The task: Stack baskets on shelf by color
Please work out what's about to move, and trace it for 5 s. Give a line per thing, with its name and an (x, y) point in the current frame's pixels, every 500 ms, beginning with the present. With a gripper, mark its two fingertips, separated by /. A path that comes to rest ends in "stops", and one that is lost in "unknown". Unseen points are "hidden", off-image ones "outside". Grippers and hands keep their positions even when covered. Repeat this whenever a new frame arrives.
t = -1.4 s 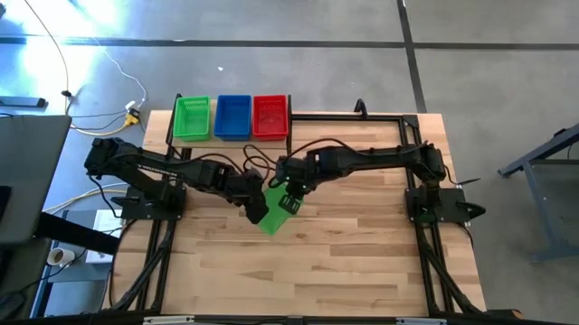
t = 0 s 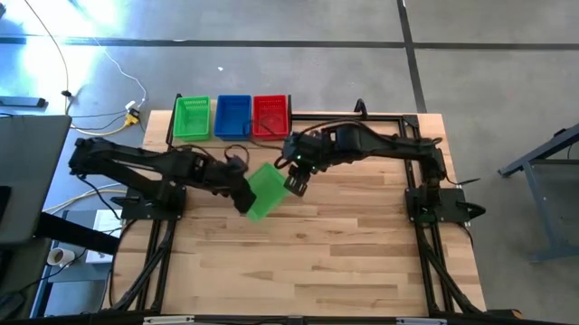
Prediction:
green plastic basket: (263, 192) (235, 153) (215, 131) (196, 114) (189, 108) (190, 111) (191, 114) stops
robot's left gripper: (251, 192)/(251, 192) (227, 157)/(227, 157) (207, 130)/(207, 130) (178, 116)/(178, 116) (176, 114)/(176, 114) (174, 117)/(174, 117) (178, 122)/(178, 122) (176, 121)/(176, 121) (176, 119)/(179, 119) (174, 113)/(179, 112) (180, 117)/(184, 117)
robot's right gripper: (291, 172)/(295, 164) (300, 151)/(306, 143) (307, 145)/(313, 137) (309, 139)/(314, 131) (310, 141)/(313, 133) (312, 141)/(314, 132) (313, 140)/(315, 132) (313, 140)/(315, 132) (312, 140)/(315, 132) (312, 140)/(314, 132) (305, 140)/(308, 132)

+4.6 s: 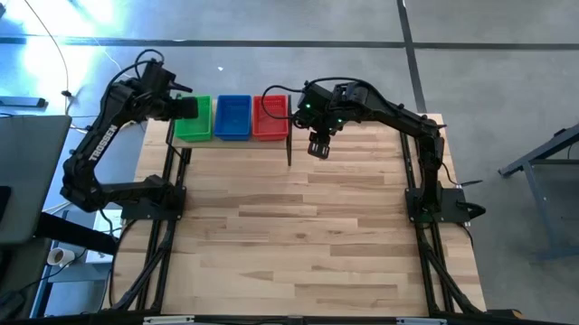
robot's left gripper: (175, 112)/(180, 112) (182, 119)/(186, 119) (197, 137)/(200, 139) (212, 158)/(212, 160) (222, 168)/(222, 171) (224, 173)/(224, 177) (229, 172)/(230, 175) stops
robot's right gripper: (312, 140)/(314, 132) (300, 139)/(303, 131) (289, 157)/(292, 149) (286, 170)/(288, 162) (304, 147)/(307, 141) (328, 126)/(331, 120) (345, 137)/(347, 132) (367, 154)/(368, 148) (368, 166)/(369, 160) (363, 170)/(364, 165) (363, 170)/(364, 165)

